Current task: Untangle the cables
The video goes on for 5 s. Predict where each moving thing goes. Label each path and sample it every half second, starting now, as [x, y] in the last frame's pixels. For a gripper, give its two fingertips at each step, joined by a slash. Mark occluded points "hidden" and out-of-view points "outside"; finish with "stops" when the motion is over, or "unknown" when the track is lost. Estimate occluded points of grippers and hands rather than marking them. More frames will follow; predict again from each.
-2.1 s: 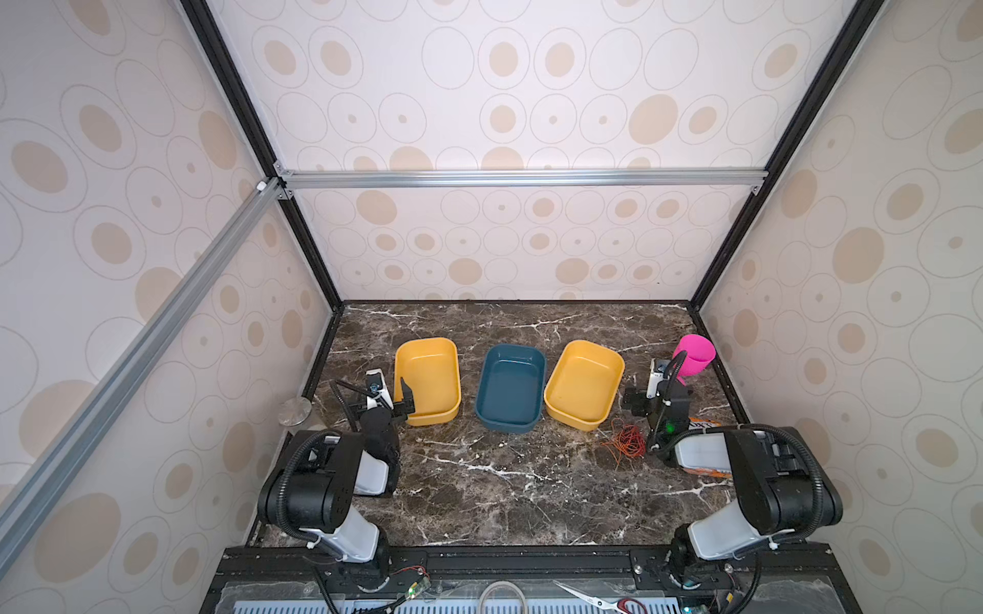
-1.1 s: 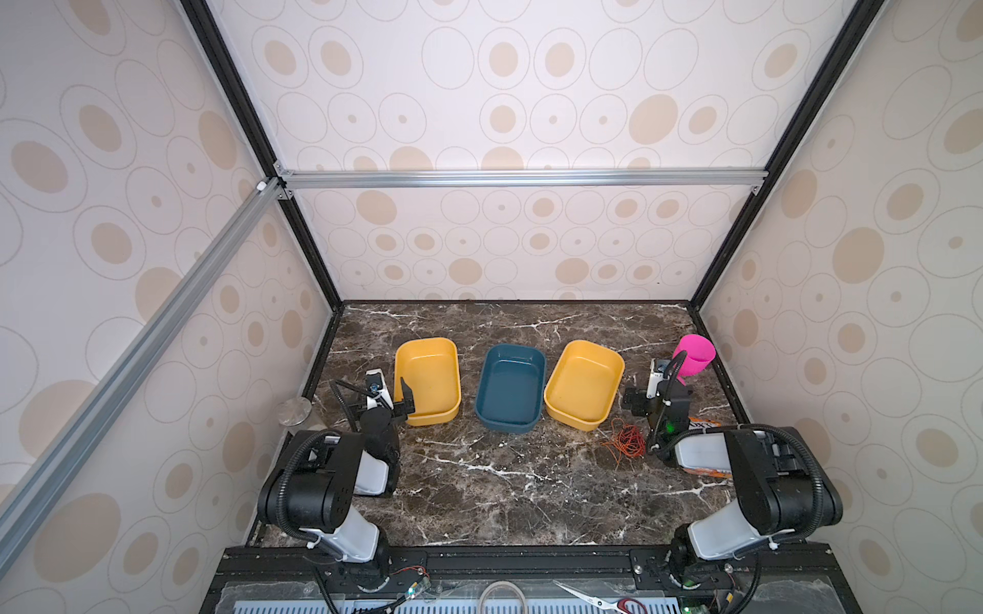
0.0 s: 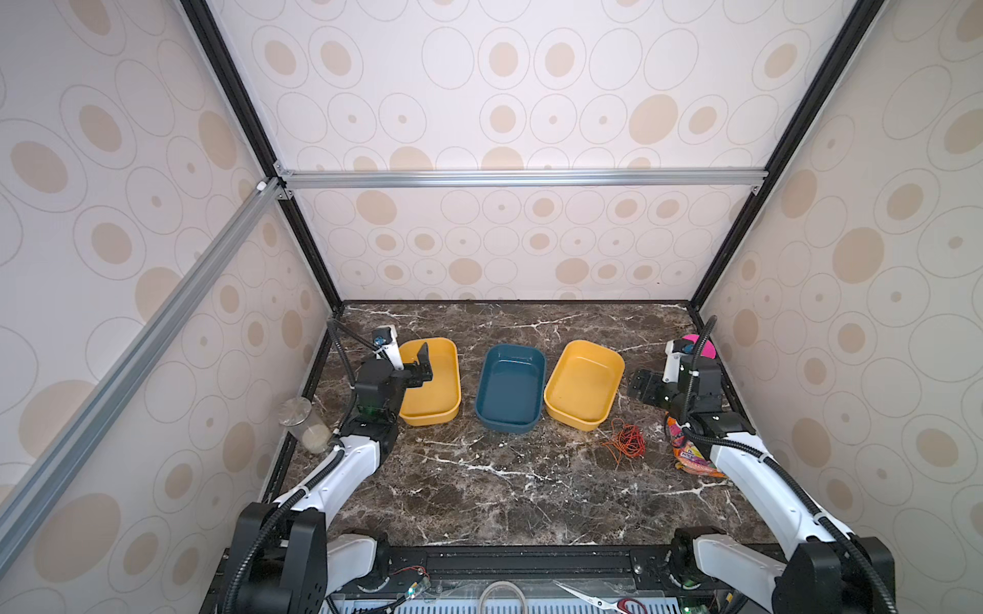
orange cable: [627, 444] [627, 444] [619, 445] [607, 448] [581, 454] [544, 457] [539, 451] [544, 455] [544, 457] [551, 456] [559, 454]
red cable: [630, 441] [629, 442] [621, 445] [608, 447] [584, 451] [548, 453] [542, 447] [547, 451] [548, 453] [556, 452] [564, 451]
black cable: [627, 441] [627, 441] [620, 442] [608, 444] [584, 448] [550, 450] [544, 445] [548, 449] [548, 450] [556, 449] [564, 448]
robot's left gripper: [390, 348]/[426, 345] [443, 373]/[475, 374] [481, 399]/[510, 403] [492, 404]/[520, 411] [496, 407]/[523, 415] [494, 416]/[520, 426] [489, 431]/[512, 441] [498, 454]/[519, 462] [519, 477]/[535, 486] [524, 484]/[526, 485] [508, 464]/[508, 464]
robot's right gripper: [627, 373]/[660, 381] [625, 416]/[654, 429] [612, 433]/[633, 443] [608, 443]/[612, 444] [582, 452]/[584, 452] [547, 455]/[549, 454] [541, 449]/[543, 448] [548, 453]/[550, 452] [547, 454]/[550, 454] [547, 454]/[550, 453] [562, 451]/[565, 450]

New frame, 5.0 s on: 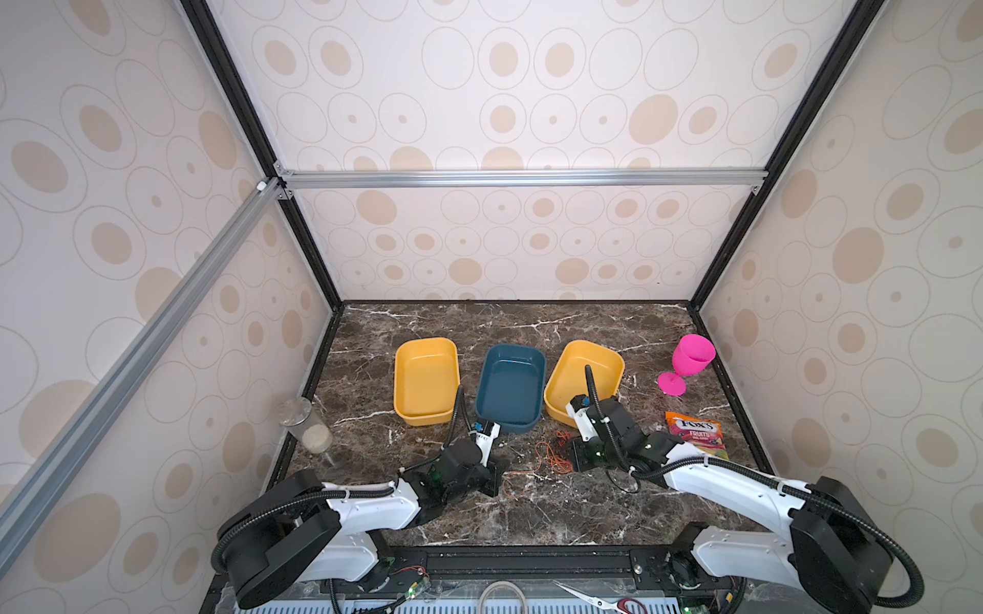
orange cable: [559, 454] [576, 452] [597, 450] [595, 450] [578, 449] [562, 449] [554, 450] [553, 449] stops
red cable: [564, 451] [580, 451] [602, 450] [600, 450] [583, 449] [566, 447] [559, 448] [560, 448] [570, 449] [581, 451] [588, 456]
black cable: [564, 448] [580, 449] [601, 448] [598, 448] [583, 446] [567, 444] [560, 445] [561, 445] [572, 447] [582, 449] [589, 455]
robot's left gripper: [508, 464]/[508, 464] [480, 451]/[480, 451] [443, 444]/[443, 444] [447, 455]/[447, 455] [465, 443]/[481, 440] [511, 455]/[527, 460] [526, 445]/[541, 453] [531, 444]/[538, 447] [522, 426]/[522, 426] [503, 416]/[503, 416] [479, 415]/[480, 415]
robot's right gripper: [562, 451]/[565, 450] [576, 447]/[579, 446] [610, 442]/[614, 442] [605, 445]/[609, 445] [584, 447]/[587, 447] [565, 444]/[568, 444] [557, 448]/[560, 448] [555, 448]/[558, 448] [568, 442]/[571, 442] [589, 452]/[597, 452] [600, 461]/[613, 462]

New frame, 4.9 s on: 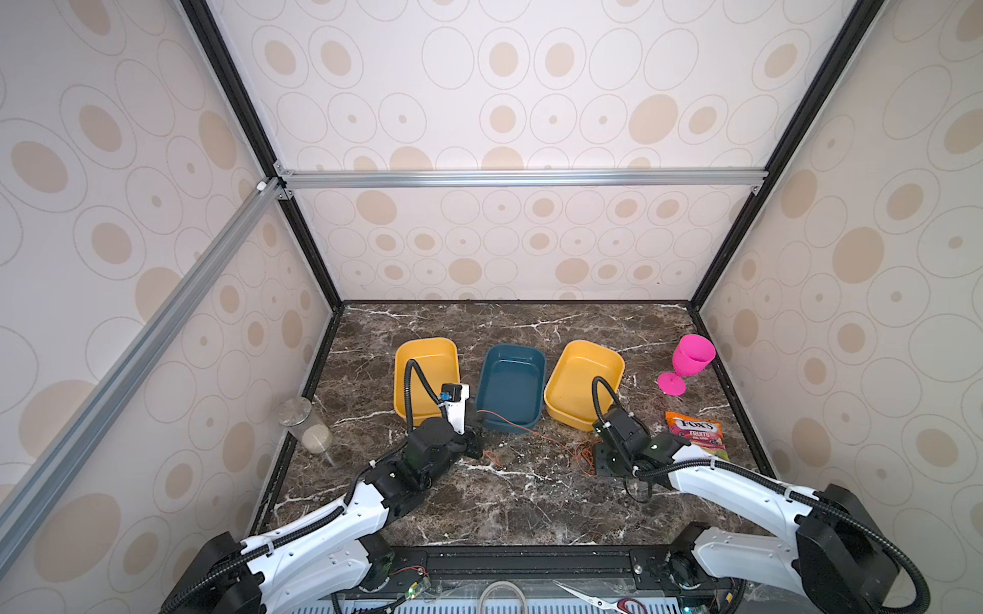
orange cable: [551, 444] [541, 441] [531, 441] [520, 434] [515, 428] [513, 433] [510, 434] [507, 434] [509, 437] [516, 447] [524, 456]
red cable: [588, 456] [585, 457] [571, 456] [569, 457] [594, 456] [601, 461] [599, 465] [596, 468] [590, 469] [579, 470] [570, 468]
black cable: [590, 454] [588, 456] [574, 453] [572, 454] [597, 454] [602, 458] [600, 462] [598, 465] [592, 466] [582, 466] [573, 465]
robot's left gripper: [485, 413]/[485, 413] [462, 405]/[462, 405] [477, 406]/[477, 406] [474, 393]/[474, 393] [440, 389]/[440, 389] [421, 393]/[421, 393] [442, 392]/[442, 392] [449, 385]/[449, 385] [448, 384]/[448, 384] [456, 430]/[457, 430] [452, 439]/[467, 436]
robot's right gripper: [599, 460]/[609, 460] [604, 461]/[624, 461] [572, 447]/[597, 444] [571, 454]/[579, 453] [614, 450]/[614, 450] [623, 459]/[625, 459] [595, 459]/[611, 456] [545, 456]/[562, 447] [548, 449]/[550, 448] [538, 445]/[538, 445] [529, 445]/[529, 445]

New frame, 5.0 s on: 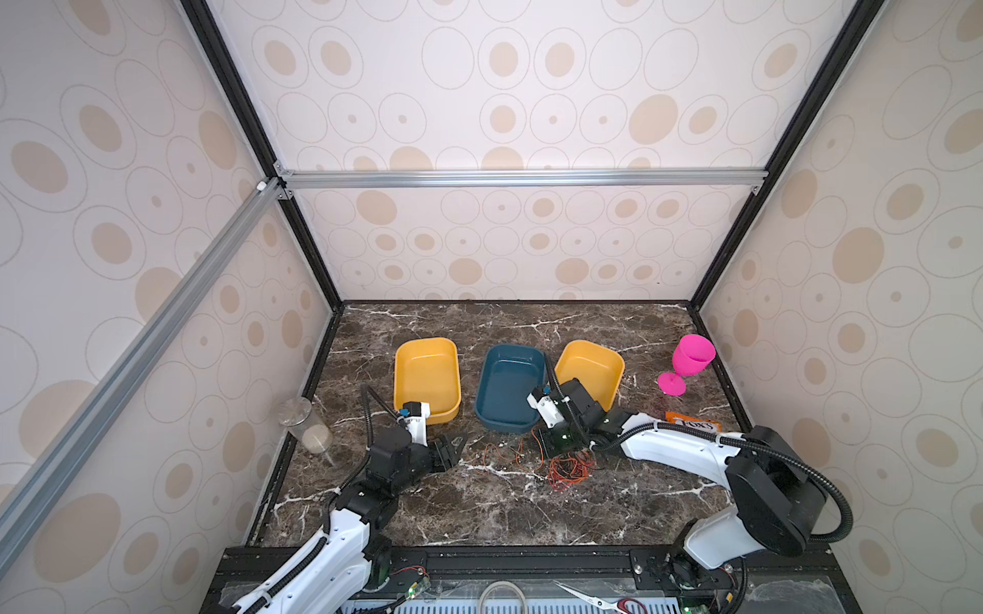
orange cable: [524, 456] [531, 461] [536, 464] [538, 465] [538, 464] [533, 461] [519, 456] [502, 447] [488, 437] [465, 436] [439, 438]
black cable: [573, 465] [565, 466] [560, 467] [560, 467] [559, 466] [560, 466] [564, 473] [570, 476] [584, 476] [593, 476] [594, 477]
robot's left gripper: [452, 439]/[467, 436] [502, 447]/[514, 452] [517, 466]/[529, 478] [527, 462]/[536, 474] [532, 465]/[532, 465] [522, 452]/[522, 452] [485, 426]/[485, 426] [447, 406]/[447, 406] [429, 401]/[429, 401] [412, 398]/[413, 398] [417, 396]/[417, 396]
robot's right gripper: [529, 445]/[529, 445] [522, 451]/[522, 451] [515, 454]/[515, 454] [514, 457]/[514, 457] [515, 453]/[515, 453] [517, 453]/[526, 450] [538, 466]/[554, 462] [556, 472]/[574, 466] [578, 469]/[592, 466] [598, 461]/[619, 460] [586, 452]/[609, 449]

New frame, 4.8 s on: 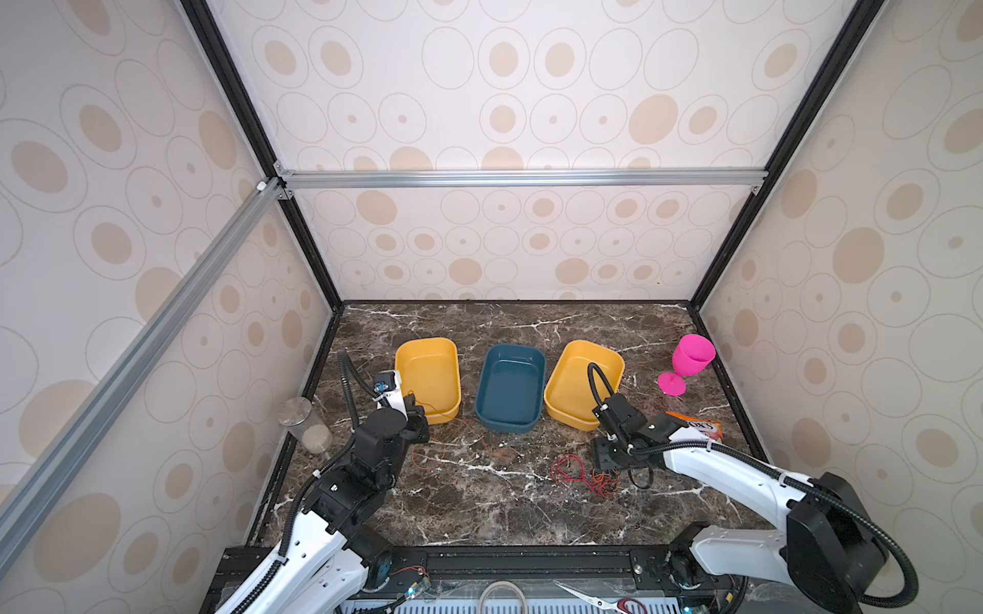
orange cable: [447, 437] [428, 440] [427, 430] [430, 408] [424, 385] [424, 379] [428, 387] stops
robot's left gripper: [412, 397]/[412, 397] [428, 393]/[428, 393] [439, 366]/[439, 366] [434, 325]/[435, 325] [422, 313]/[422, 313] [421, 312]/[421, 312] [431, 342]/[431, 342] [416, 366]/[436, 363] [410, 350]/[436, 347] [469, 387]/[492, 389] [500, 432]/[520, 437]
robot's right gripper: [595, 457]/[621, 456] [566, 450]/[588, 445] [554, 448]/[575, 442] [555, 446]/[576, 440] [557, 446]/[578, 440] [559, 447]/[580, 442] [559, 449]/[580, 443] [560, 449]/[582, 444] [570, 449]/[594, 445] [592, 460]/[618, 457] [580, 471]/[595, 470]

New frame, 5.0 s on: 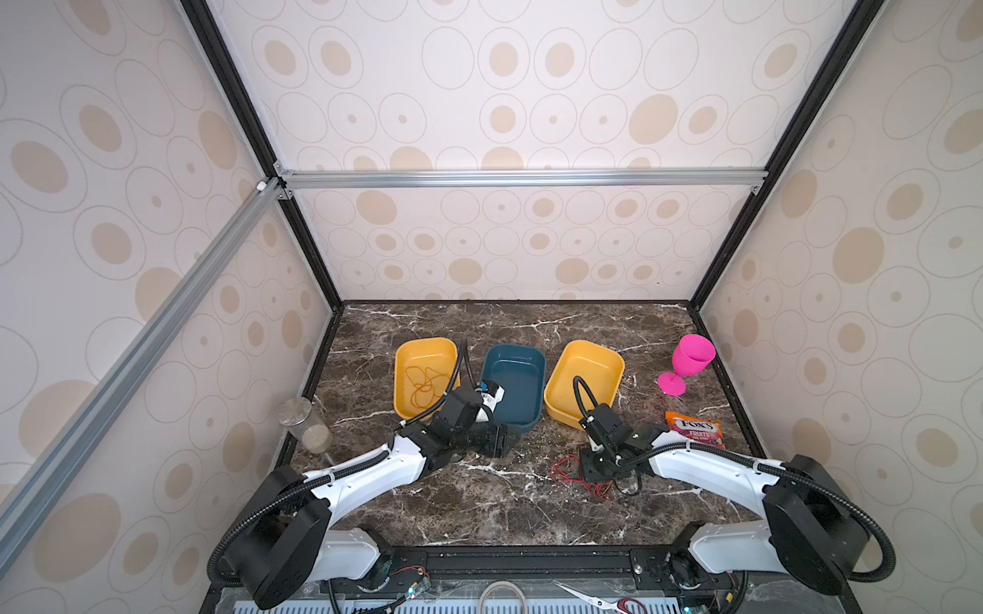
red cable: [581, 476] [565, 473] [561, 473] [561, 473] [555, 470] [550, 462] [540, 457] [530, 452] [523, 444] [502, 430] [490, 422]
robot's left gripper: [500, 432]/[520, 437] [519, 456]/[537, 463] [526, 465]/[540, 471] [533, 462]/[538, 465] [526, 452]/[526, 452] [514, 435]/[514, 435] [514, 437]/[514, 437] [515, 436]/[515, 436] [508, 426]/[509, 426] [484, 408]/[484, 408] [458, 399]/[458, 399]
robot's right gripper: [580, 471]/[595, 470] [567, 467]/[573, 466] [559, 467]/[564, 467] [557, 468]/[562, 467] [563, 467]/[568, 466] [577, 467]/[584, 466] [568, 455]/[583, 451] [544, 461]/[556, 455] [541, 465]/[553, 458] [554, 463]/[555, 463] [568, 466]/[568, 466]

